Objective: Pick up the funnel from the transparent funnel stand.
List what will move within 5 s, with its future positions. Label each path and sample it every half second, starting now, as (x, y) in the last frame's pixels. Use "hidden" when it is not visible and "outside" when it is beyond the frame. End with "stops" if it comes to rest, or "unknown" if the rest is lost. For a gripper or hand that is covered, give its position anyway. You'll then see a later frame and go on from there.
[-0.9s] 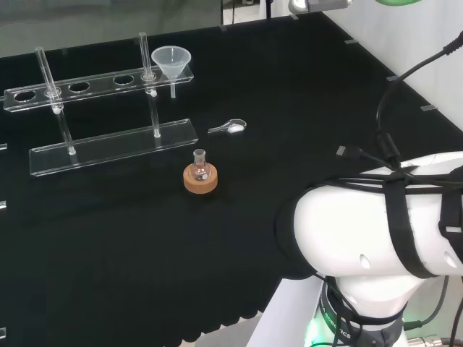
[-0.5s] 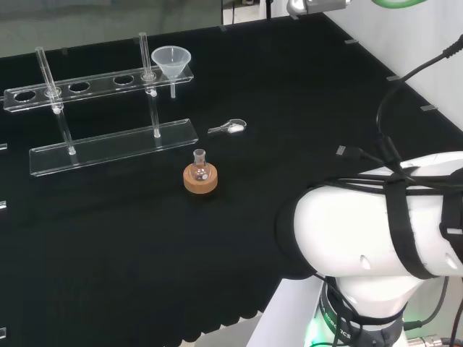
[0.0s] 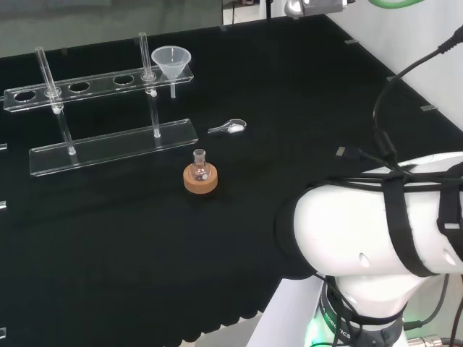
robot's hand: outside outside outside outside (183, 8) (166, 28) (161, 47) (163, 52) (159, 56) (157, 60) (161, 65)

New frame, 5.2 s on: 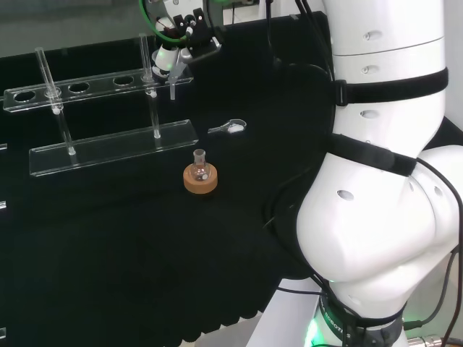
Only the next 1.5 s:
translucent plastic funnel: (171, 67) (170, 65) (169, 51) (168, 30)
robot's hand: (163, 66) (165, 65) (159, 53) (158, 32)

